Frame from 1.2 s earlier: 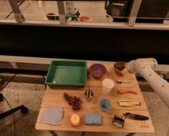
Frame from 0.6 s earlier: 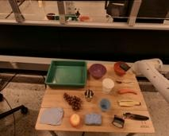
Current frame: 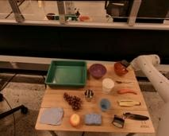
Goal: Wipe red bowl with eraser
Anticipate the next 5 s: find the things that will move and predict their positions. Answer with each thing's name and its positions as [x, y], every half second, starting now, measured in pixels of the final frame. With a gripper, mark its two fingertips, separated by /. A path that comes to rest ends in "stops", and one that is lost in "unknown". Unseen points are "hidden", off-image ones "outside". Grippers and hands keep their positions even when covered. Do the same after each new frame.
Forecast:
black eraser: [125, 64] [121, 63] [120, 65] [121, 67] [122, 65] [123, 63] [122, 64] [120, 65] [123, 66] [126, 66] [121, 62]
robot's right gripper: [130, 65]/[131, 63] [125, 64]/[126, 62] [123, 66]/[124, 64] [126, 69]/[128, 67] [131, 69]/[133, 67] [128, 65]/[129, 63] [125, 64]/[126, 62] [124, 67]/[125, 65] [128, 69]/[130, 67] [130, 68]/[132, 66] [126, 64]/[128, 62]

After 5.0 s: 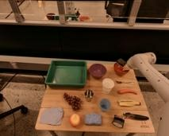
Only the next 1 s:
robot's right gripper: [126, 64]/[128, 62] [126, 65]/[129, 61] [123, 69]/[131, 58]

